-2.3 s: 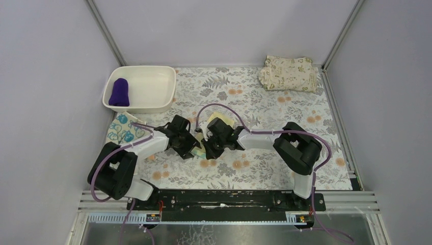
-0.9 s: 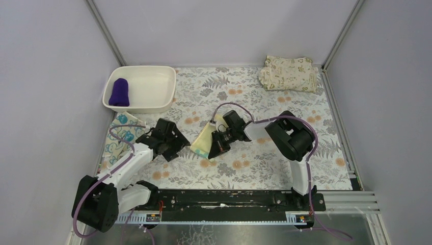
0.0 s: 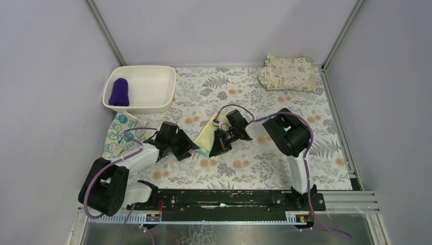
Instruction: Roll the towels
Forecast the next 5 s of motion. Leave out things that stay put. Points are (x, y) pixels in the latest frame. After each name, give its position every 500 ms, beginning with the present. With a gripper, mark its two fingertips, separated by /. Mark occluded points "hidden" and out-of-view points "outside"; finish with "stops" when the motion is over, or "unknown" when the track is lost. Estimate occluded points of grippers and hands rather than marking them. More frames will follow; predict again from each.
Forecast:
yellow and teal towel: (212, 135) (213, 135) (215, 135) (215, 134) (215, 133) (215, 133) (216, 132) (216, 131) (216, 131) (212, 134) (204, 142)
robot's left gripper: (191, 154)/(198, 147) (197, 148)/(201, 144) (198, 147)/(202, 143) (198, 147)/(202, 143) (199, 146)/(203, 143) (199, 146)/(203, 143) (199, 146)/(203, 143) (199, 146)/(203, 142) (199, 146)/(203, 142) (195, 147)/(201, 142) (179, 155)/(191, 143)
robot's right gripper: (210, 156)/(210, 156) (211, 154)/(212, 155) (204, 149)/(208, 146) (206, 158)/(210, 154) (209, 154)/(214, 150) (209, 151)/(213, 146) (209, 153)/(212, 149) (211, 154)/(215, 149) (213, 154)/(216, 148) (215, 149)/(215, 149) (204, 162)/(204, 162)

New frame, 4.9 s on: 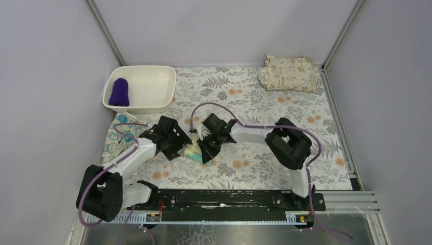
robot's left gripper: (179, 155)/(191, 143) (178, 161)/(191, 148) (186, 155)/(192, 148) (190, 151)/(193, 148) (190, 151)/(193, 148) (190, 151)/(193, 147) (181, 146)/(191, 136) (181, 153)/(192, 143) (186, 153)/(195, 144) (190, 150)/(195, 144) (191, 149)/(196, 144)
robot's right gripper: (204, 162)/(204, 162) (204, 161)/(204, 161) (205, 160)/(205, 160) (203, 157)/(207, 153) (204, 164)/(207, 156) (206, 159)/(207, 159) (203, 155)/(203, 155) (206, 157)/(206, 157) (207, 156)/(207, 156) (207, 150)/(211, 149) (203, 161)/(208, 153)

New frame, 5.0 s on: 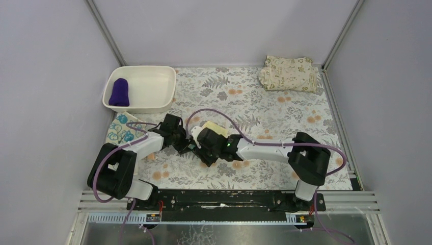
yellow and teal towel: (209, 141) (209, 141) (207, 143) (199, 147) (200, 147) (202, 146) stops
robot's left gripper: (191, 149)/(196, 144) (191, 149)/(196, 143) (187, 150)/(194, 142) (177, 155)/(189, 143) (183, 156)/(191, 148) (189, 151)/(193, 147) (189, 151)/(194, 147) (189, 151)/(195, 146) (184, 149)/(195, 138) (186, 152)/(197, 142) (192, 149)/(199, 142)
robot's right gripper: (203, 160)/(208, 153) (206, 159)/(211, 151) (204, 157)/(205, 156) (200, 160)/(200, 160) (202, 160)/(203, 160) (204, 158)/(210, 153) (200, 161)/(206, 151) (204, 158)/(204, 156) (204, 156)/(205, 155) (207, 155)/(208, 155) (209, 153)/(212, 153)

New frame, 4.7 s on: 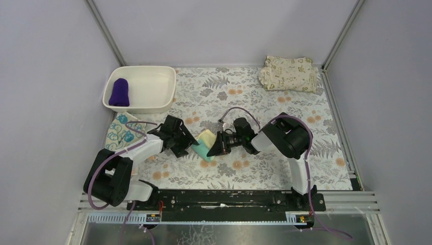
yellow and teal towel: (205, 146) (205, 144) (205, 144) (203, 145) (200, 146) (199, 146) (198, 146) (198, 146) (198, 146) (197, 145) (193, 144)
robot's left gripper: (188, 152)/(198, 143) (192, 149)/(199, 142) (192, 149)/(200, 142) (192, 149)/(200, 141) (184, 149)/(195, 138) (180, 154)/(190, 142) (188, 150)/(195, 141) (189, 148)/(194, 143) (189, 148)/(194, 142) (189, 147)/(194, 141) (183, 144)/(193, 135)
robot's right gripper: (208, 155)/(208, 155) (210, 149)/(217, 146) (206, 157)/(212, 148) (208, 157)/(212, 151) (204, 155)/(206, 152) (203, 156)/(204, 155) (204, 155)/(206, 155) (209, 156)/(215, 151) (203, 158)/(208, 146) (205, 157)/(208, 148) (203, 151)/(203, 150)

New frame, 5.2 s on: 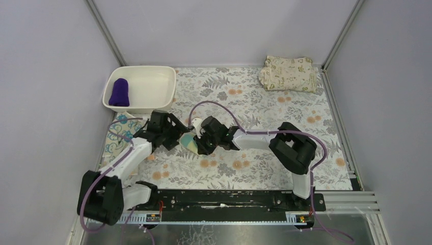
yellow and teal towel: (191, 143) (192, 148) (193, 148) (190, 131) (178, 104) (151, 83) (147, 95) (140, 95) (136, 95) hidden hidden
robot's left gripper: (178, 142)/(189, 129) (182, 154)/(192, 142) (192, 151)/(196, 146) (191, 142)/(196, 138) (176, 103)/(181, 100) (146, 86)/(152, 85) (141, 100)/(147, 99) (131, 102)/(137, 102) (118, 104)/(127, 105) stops
robot's right gripper: (200, 152)/(201, 151) (196, 155)/(197, 154) (195, 154)/(197, 154) (201, 155)/(208, 149) (219, 150)/(230, 140) (222, 152)/(234, 141) (226, 154)/(238, 143) (224, 148)/(236, 137) stops

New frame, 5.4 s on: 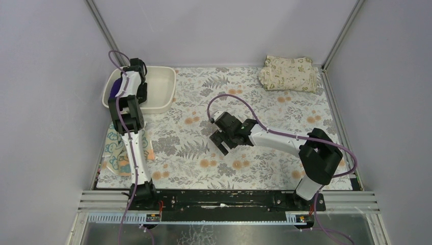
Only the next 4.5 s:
cream towel with blue cartoon print: (127, 144) (127, 144) (128, 144) (133, 143) (170, 140) (227, 132) stops
robot's left gripper: (117, 102)/(133, 104) (117, 90)/(137, 90) (115, 125)/(131, 111) (132, 157)/(143, 141) (196, 143)/(212, 133) (221, 124)/(238, 116) (187, 138)/(200, 133) (185, 140)/(196, 137) (182, 141)/(195, 138) (182, 147)/(196, 143)
robot's right gripper: (224, 148)/(237, 136) (226, 145)/(240, 132) (232, 144)/(247, 132) (236, 147)/(251, 135) (239, 145)/(255, 135) (242, 141)/(260, 132) (254, 141)/(273, 139) (263, 146)/(276, 147) (261, 151)/(272, 152) (263, 150)/(267, 151)

